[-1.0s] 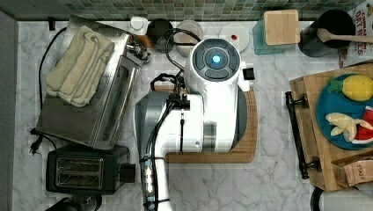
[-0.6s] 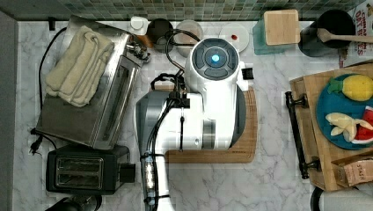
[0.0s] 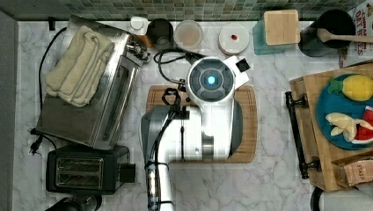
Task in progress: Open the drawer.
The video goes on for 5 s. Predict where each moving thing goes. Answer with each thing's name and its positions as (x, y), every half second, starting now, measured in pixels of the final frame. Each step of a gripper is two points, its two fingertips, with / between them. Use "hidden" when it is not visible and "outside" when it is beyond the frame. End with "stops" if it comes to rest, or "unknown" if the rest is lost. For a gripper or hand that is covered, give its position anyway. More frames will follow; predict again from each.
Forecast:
wooden drawer with black handle: (338, 129) (338, 129) (338, 129) (338, 129) (338, 129) (338, 129) (338, 129) (338, 129) (336, 130) (331, 131) (326, 132)
gripper: (222, 96)/(194, 88) (239, 106)/(210, 109) (276, 105)/(248, 111) (300, 113)/(272, 115) (302, 111)/(276, 118) (306, 107)/(279, 114) (306, 113)/(279, 118) (307, 119)/(281, 123) (303, 131)/(278, 134) (300, 137)/(276, 141) (288, 137)/(265, 139)

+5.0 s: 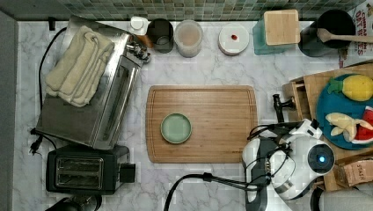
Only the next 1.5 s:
wooden drawer with black handle: (326, 132) (301, 136) (283, 138) (277, 139)
gripper: (288, 137)/(265, 139) (263, 140)/(240, 141) (237, 143)/(215, 147) (237, 143)/(214, 147)

